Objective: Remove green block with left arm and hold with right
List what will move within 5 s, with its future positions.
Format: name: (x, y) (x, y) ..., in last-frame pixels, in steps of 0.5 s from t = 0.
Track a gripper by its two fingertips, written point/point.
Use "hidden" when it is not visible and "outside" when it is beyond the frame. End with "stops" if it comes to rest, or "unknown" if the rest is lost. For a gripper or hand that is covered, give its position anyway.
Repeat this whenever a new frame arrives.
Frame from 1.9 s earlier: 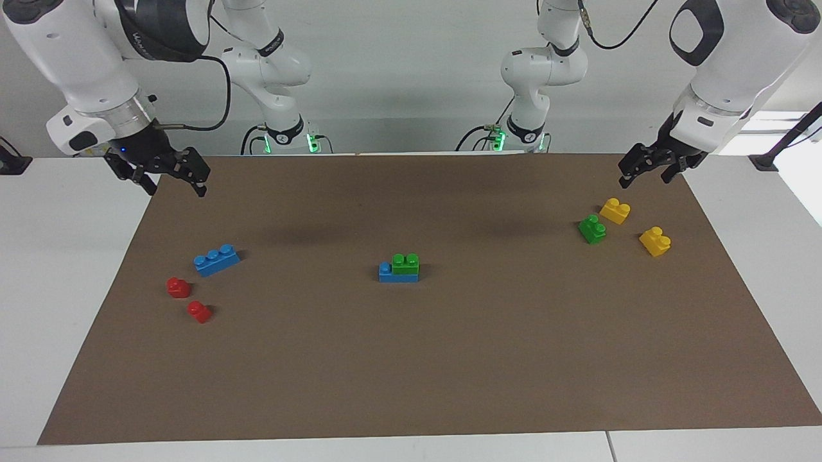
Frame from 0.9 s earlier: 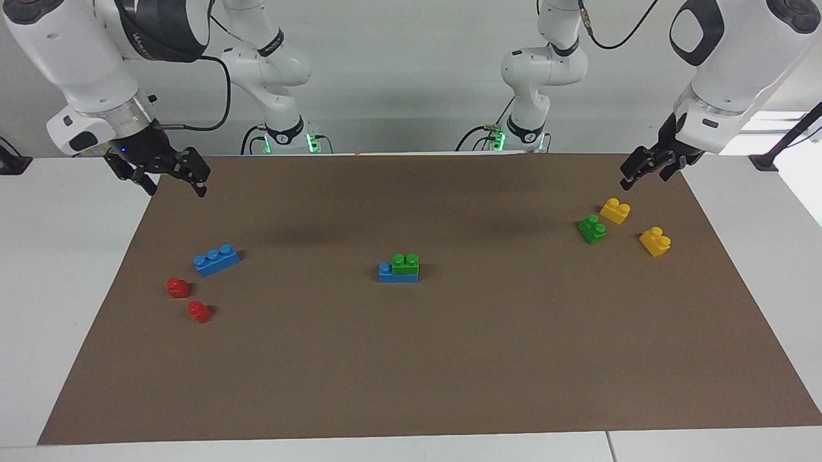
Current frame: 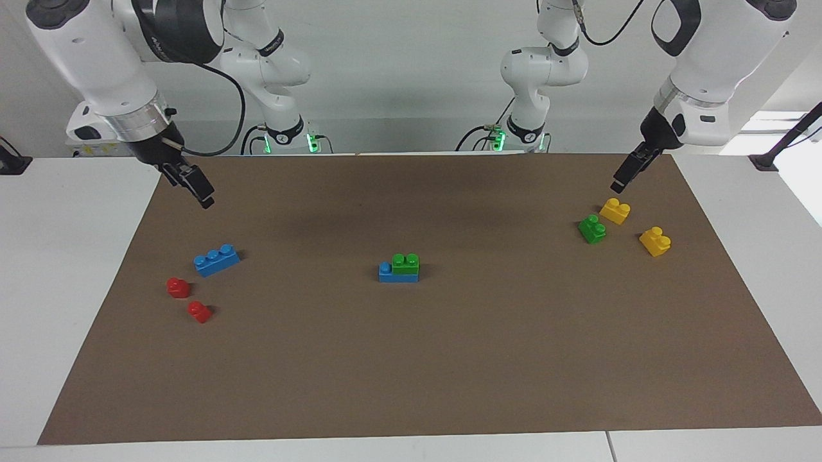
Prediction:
robot's left gripper: (616, 191)/(632, 165) (603, 195)/(602, 164) (541, 198)/(536, 167) (499, 200)/(492, 170) (466, 221)/(458, 192) (448, 237)/(440, 207) (438, 248)/(429, 218) (425, 264)/(415, 235) (419, 271)/(410, 242) (415, 274)/(405, 246) (416, 278)/(406, 249)
robot's right gripper: (202, 182)/(222, 207) (254, 188)/(260, 218) (287, 208)/(287, 242) (324, 225)/(323, 259) (350, 237)/(349, 270) (361, 243)/(361, 275) (377, 254)/(376, 285) (386, 261)/(385, 291) (388, 265)/(387, 292) (388, 278)/(387, 289) (388, 279)/(387, 290)

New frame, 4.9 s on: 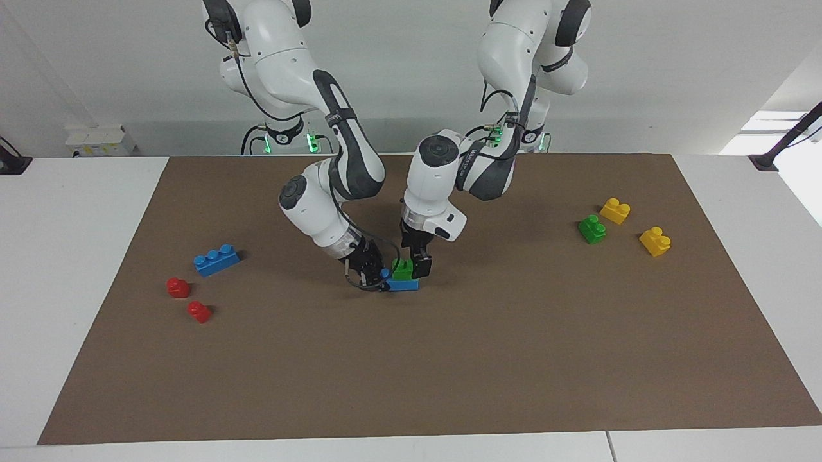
green block: (405, 269) (403, 269) (403, 269) (403, 269) (403, 269) (425, 239) (448, 232) (535, 252) (583, 254) (601, 262) (602, 273)
long blue block: (399, 281) (398, 282) (398, 282) (398, 282) (399, 282) (398, 282) (400, 285) (320, 290) (259, 290) (248, 303) (238, 304)
robot's left gripper: (416, 278)/(406, 249) (417, 279)/(406, 251) (416, 280)/(404, 254) (413, 279)/(408, 268) (413, 278)/(409, 267) (435, 244)/(430, 235) (484, 249)/(480, 237) (557, 263)/(556, 251) (596, 265)/(598, 254) (610, 274)/(612, 264) (612, 289)/(614, 279)
robot's right gripper: (388, 279)/(388, 290) (387, 280)/(387, 290) (387, 280)/(387, 290) (387, 280)/(387, 291) (387, 280)/(387, 291) (386, 281)/(386, 291) (379, 287)/(379, 298) (299, 292)/(299, 304) (244, 290)/(243, 302) (238, 303)/(237, 315) (225, 304)/(223, 316)

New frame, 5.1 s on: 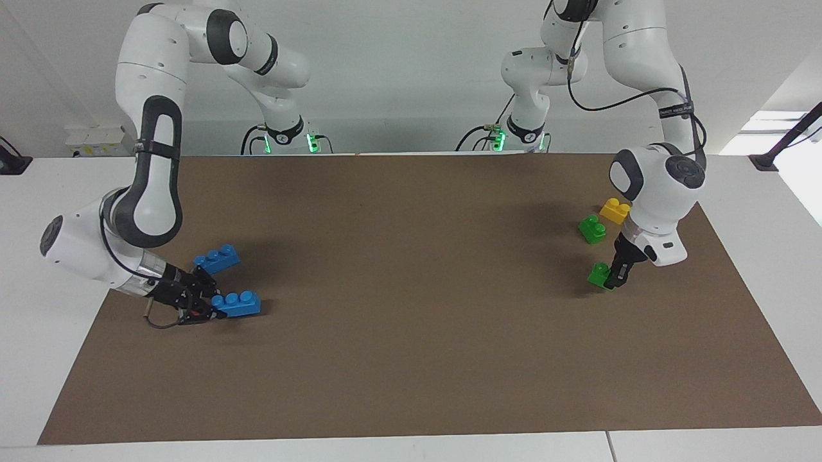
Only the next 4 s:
robot's left gripper: (613, 290)/(616, 280) (618, 291)/(620, 281) (616, 295)/(623, 278) (627, 300)/(638, 277) (638, 278)/(665, 262) (630, 235)/(669, 228) (627, 191)/(668, 185) (624, 184)/(664, 180) (624, 185)/(664, 180)
robot's right gripper: (225, 304)/(222, 316) (231, 302)/(229, 314) (235, 303)/(233, 315) (233, 300)/(231, 320) (213, 293)/(211, 317) (193, 272)/(202, 294) (164, 229)/(194, 243) (161, 200)/(204, 202) (162, 190)/(209, 189)

